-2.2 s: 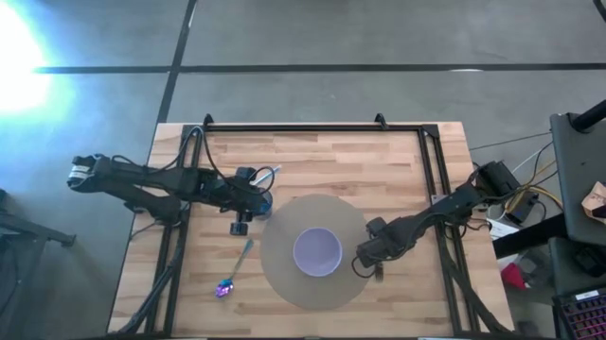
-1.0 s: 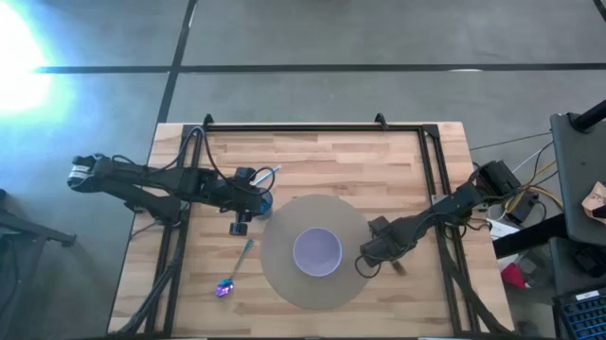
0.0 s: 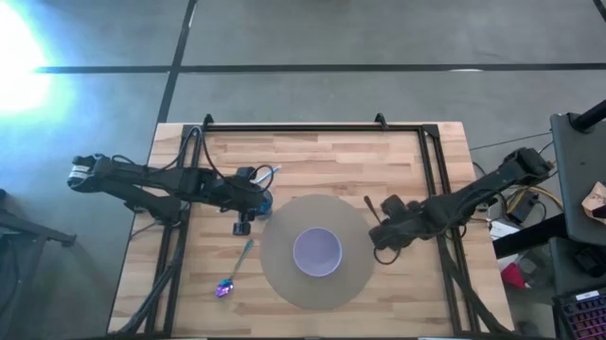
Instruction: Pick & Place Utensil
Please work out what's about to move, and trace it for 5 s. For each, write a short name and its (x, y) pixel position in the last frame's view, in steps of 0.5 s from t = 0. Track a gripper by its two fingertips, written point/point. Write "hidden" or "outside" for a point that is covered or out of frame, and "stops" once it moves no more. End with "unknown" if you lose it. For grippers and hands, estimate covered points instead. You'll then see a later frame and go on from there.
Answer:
black fork: (383, 225) (377, 213) (363, 201) (353, 199) (346, 201) (339, 204) (332, 205) (326, 205) (322, 205) stops
robot's left gripper: (268, 201)/(267, 212) (276, 198)/(275, 210) (290, 196)/(290, 208) (310, 196)/(311, 208) (322, 196)/(323, 207) (325, 196)/(326, 208) (325, 192)/(327, 203) (324, 190)/(326, 200) (325, 195)/(325, 196) (325, 198)/(325, 198) (321, 199)/(321, 199)
robot's right gripper: (381, 226)/(381, 226) (374, 214)/(374, 214) (358, 197)/(358, 197) (350, 197)/(350, 197) (347, 198)/(347, 198) (333, 207)/(333, 207) (328, 206)/(328, 206) (324, 202)/(324, 202) (322, 204)/(323, 204) (322, 205)/(323, 205) (324, 212)/(328, 205)

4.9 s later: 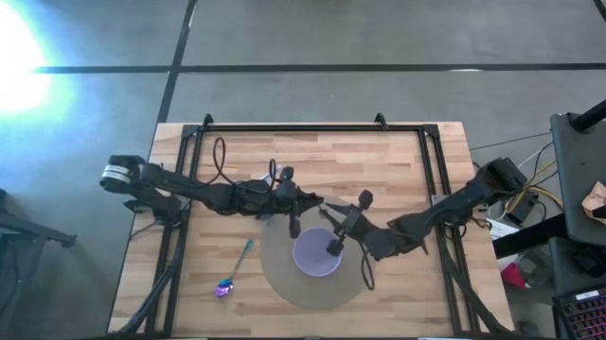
black fork: (319, 206) (317, 214) (315, 225) (316, 229) (319, 229) (319, 228) (322, 226) (329, 222) (350, 210) stops
robot's left gripper: (322, 200)/(322, 200) (318, 204)/(318, 204) (318, 222)/(318, 222) (319, 223)/(319, 223) (321, 226)/(321, 226) (321, 227)/(321, 227) (322, 226)/(322, 227) (322, 222)/(322, 230) (317, 215)/(317, 228) (307, 213)/(307, 225) (307, 213)/(306, 226)
robot's right gripper: (323, 210)/(326, 204) (331, 217)/(335, 208) (327, 228)/(328, 218) (319, 225)/(320, 214) (312, 228)/(313, 218) (311, 225)/(311, 221) (311, 223)/(311, 222) (320, 218)/(320, 218) (344, 206)/(344, 206) (358, 194)/(358, 194) (365, 187)/(365, 187)

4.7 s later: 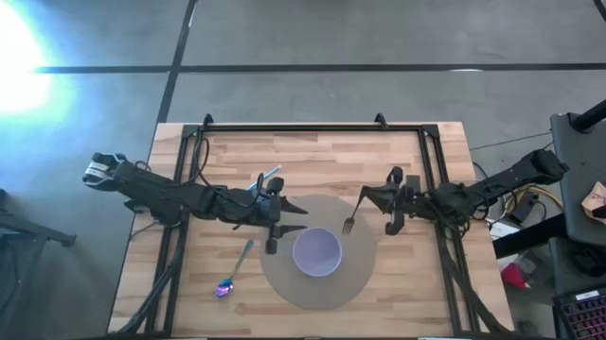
black fork: (355, 212) (351, 213) (342, 221) (332, 229) (330, 232) (326, 235) stops
robot's left gripper: (307, 213)/(306, 226) (307, 213)/(306, 226) (306, 214)/(305, 227) (306, 214)/(305, 227) (306, 214)/(305, 226) (306, 214)/(305, 226) (306, 214)/(305, 226) (306, 214)/(305, 226) (306, 214)/(305, 226) (303, 208)/(303, 221) (296, 200)/(296, 212)
robot's right gripper: (363, 190)/(363, 190) (362, 188)/(362, 188) (343, 196)/(343, 196) (339, 202)/(339, 202) (337, 204)/(337, 204) (331, 210)/(331, 210) (330, 210)/(330, 210) (330, 211)/(331, 210) (330, 212)/(332, 209) (330, 213)/(333, 209) (334, 211)/(337, 206)

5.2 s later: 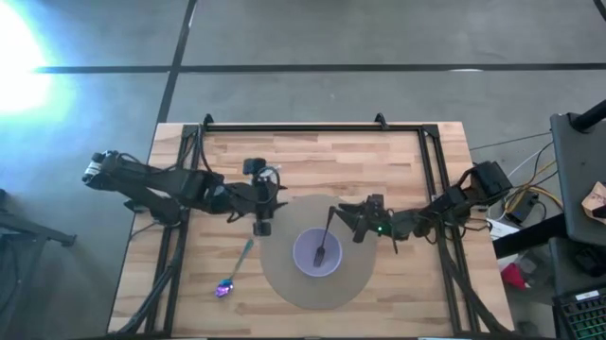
robot's left gripper: (286, 188)/(287, 201) (254, 169)/(258, 180) (228, 148)/(234, 157) (223, 166)/(228, 175) (222, 187)/(227, 196) (224, 200)/(228, 208) (224, 204)/(228, 211) (224, 204)/(229, 212) (223, 202)/(229, 209) (222, 203)/(227, 210) (224, 207)/(224, 207)
robot's right gripper: (336, 211)/(339, 205) (344, 210)/(346, 202) (350, 214)/(349, 206) stops

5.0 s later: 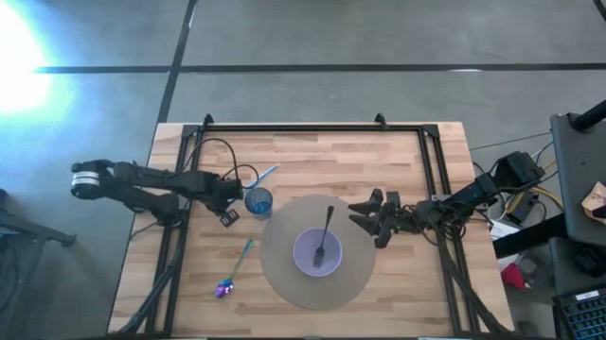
blue straw: (249, 189) (248, 187) (244, 173) (246, 154) (254, 139) (271, 144) (275, 158) (271, 169) (275, 183) (279, 185) (279, 186)
robot's left gripper: (224, 207)/(224, 207) (224, 205)/(224, 205) (222, 195)/(222, 195) (226, 181)/(226, 181) (232, 165)/(232, 165) (254, 173)/(254, 173) (259, 182)/(259, 182) (262, 193)/(262, 193) (265, 203)/(265, 203) stops
robot's right gripper: (349, 216)/(348, 207) (349, 216)/(348, 207) (349, 216)/(348, 207) (349, 216)/(348, 207) (349, 216)/(348, 207) (345, 211)/(345, 200) (332, 209)/(335, 198) (332, 209)/(334, 197) (326, 201)/(328, 189) (308, 199)/(309, 185) (284, 189)/(286, 176)

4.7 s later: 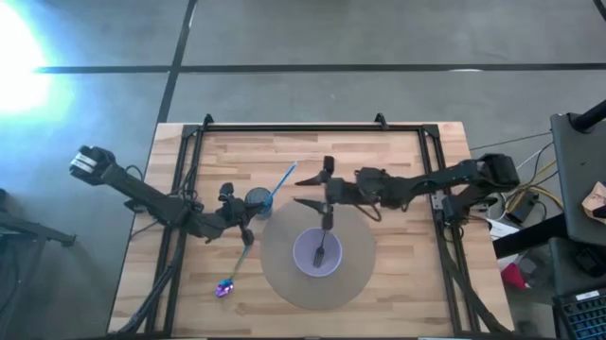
blue straw: (279, 185) (279, 187) (278, 191) (277, 193) (273, 195) (271, 196) (272, 199) (273, 199) (272, 199) (268, 195) (261, 190)
robot's left gripper: (265, 206)/(265, 206) (264, 207)/(264, 207) (264, 206)/(264, 206) (264, 206)/(264, 206) (263, 204)/(265, 209) (261, 191)/(265, 203) (271, 188)/(274, 201) (278, 183)/(281, 194) (280, 191)/(280, 192) (274, 184)/(274, 184) (268, 180)/(268, 180)
robot's right gripper: (296, 198)/(296, 184) (278, 195)/(279, 182) (273, 195)/(274, 189) (273, 193)/(273, 193) (273, 195)/(273, 195) (272, 195)/(272, 195) (271, 201)/(271, 201) (271, 202)/(271, 202) (271, 200)/(271, 200) (281, 201)/(280, 193) (317, 199)/(316, 187)

